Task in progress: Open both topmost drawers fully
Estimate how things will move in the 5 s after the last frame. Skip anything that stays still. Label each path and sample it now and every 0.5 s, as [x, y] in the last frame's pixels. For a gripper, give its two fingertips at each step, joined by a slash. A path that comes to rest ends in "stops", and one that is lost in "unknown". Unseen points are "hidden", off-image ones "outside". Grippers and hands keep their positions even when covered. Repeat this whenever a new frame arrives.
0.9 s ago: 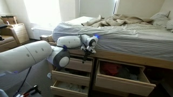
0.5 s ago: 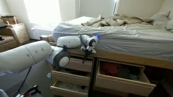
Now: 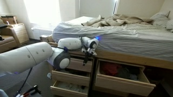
gripper: [84, 66]/[84, 63] [85, 65]/[85, 63] [85, 75]/[86, 74] [84, 78]/[86, 77] [90, 78]/[92, 75] [94, 79]/[95, 74] [90, 83]/[89, 77] [88, 85]/[85, 79] [88, 81]/[85, 74] [86, 79]/[83, 73] [81, 69]/[77, 64]

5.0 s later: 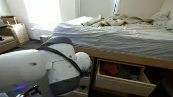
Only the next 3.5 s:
wooden drawer with blue and black clothes: [75, 64] hidden hidden [75, 64] [75, 64] [71, 67] [68, 70] [68, 70]
gripper: [81, 69]/[77, 64] [82, 63]/[78, 58] [85, 63]/[82, 57] [81, 65]/[80, 59] [84, 65]/[82, 59] [89, 72]/[88, 66] [85, 78]/[86, 71] [83, 64]/[84, 57]

